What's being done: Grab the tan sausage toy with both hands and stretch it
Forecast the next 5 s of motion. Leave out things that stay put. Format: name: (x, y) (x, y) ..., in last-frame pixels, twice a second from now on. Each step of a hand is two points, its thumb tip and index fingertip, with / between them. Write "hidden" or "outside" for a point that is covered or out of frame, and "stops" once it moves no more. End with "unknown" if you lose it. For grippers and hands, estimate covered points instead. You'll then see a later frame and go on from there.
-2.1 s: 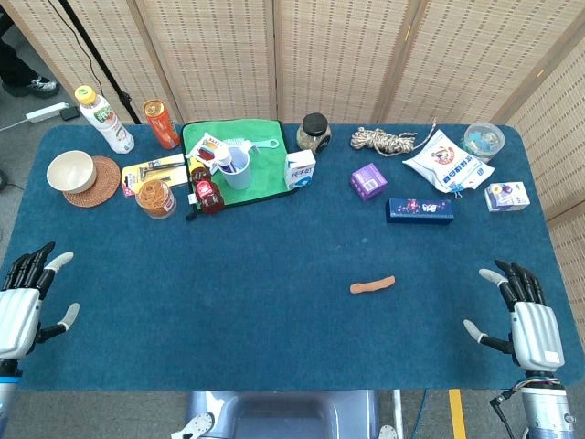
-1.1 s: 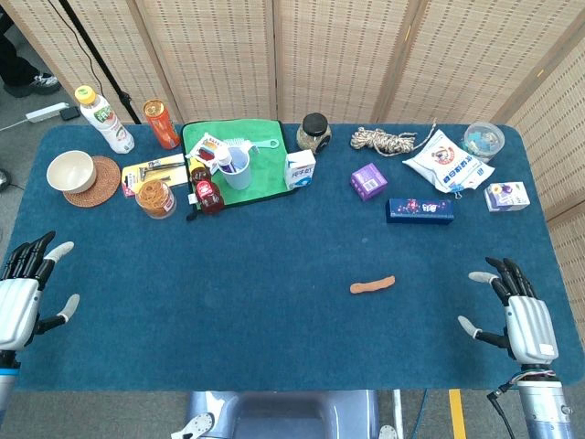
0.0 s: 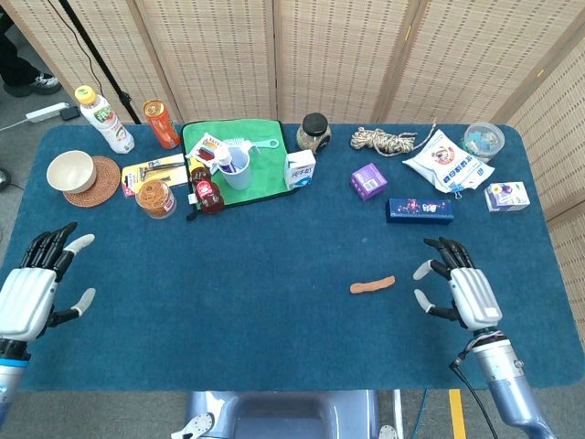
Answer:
tan sausage toy: (373, 285) (373, 285) (373, 285) (373, 285) (373, 285) (373, 285) (373, 285) (371, 285) (367, 284) (359, 287) (334, 292)
left robot hand: (92, 290)/(93, 237) (100, 290)/(102, 238) (103, 291)/(105, 239) (100, 292)/(102, 240) (96, 294)/(98, 241) (90, 294)/(91, 241) (89, 294)/(89, 241) (84, 294)/(83, 241) (80, 294)/(80, 241) (116, 293)/(126, 253) (168, 291)/(184, 264)
right robot hand: (416, 291)/(414, 277) (398, 287)/(395, 273) (388, 286)/(384, 272) (387, 287)/(382, 272) (387, 288)/(382, 274) (386, 289)/(381, 275) (385, 290)/(381, 277) (384, 291)/(382, 281) (380, 289)/(378, 281) (373, 293)/(371, 284) (347, 298)/(346, 289)

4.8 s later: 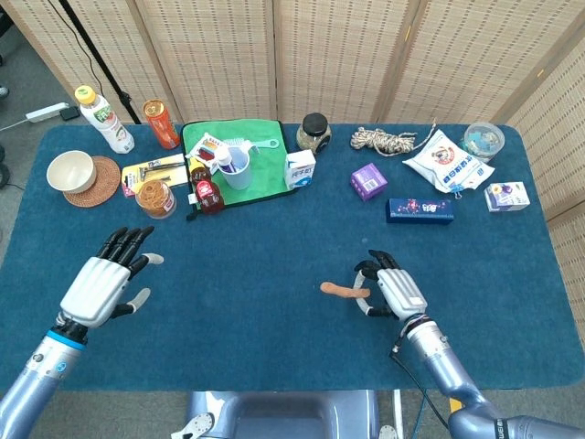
tan sausage toy: (345, 291) (317, 293) (300, 297) (292, 302) (289, 304) (292, 305) (295, 305) (298, 304) (299, 302) (299, 294) (298, 291)
left robot hand: (148, 290)/(163, 261) (199, 293)/(217, 268) (234, 297)/(254, 274) (251, 302)/(272, 280) (264, 304)/(281, 287) (273, 305)/(283, 295) (275, 304)/(281, 298) (278, 304)/(282, 298) (278, 303)/(282, 298) (272, 297)/(275, 293) (262, 291)/(265, 286)
right robot hand: (358, 297)/(356, 288) (331, 300)/(329, 291) (314, 304)/(313, 295) (305, 308)/(304, 300) (303, 312)/(302, 303) (303, 313)/(303, 304) (307, 313)/(306, 305) (312, 310)/(311, 302) (314, 306)/(313, 298) (318, 299)/(316, 291) (324, 298)/(322, 290)

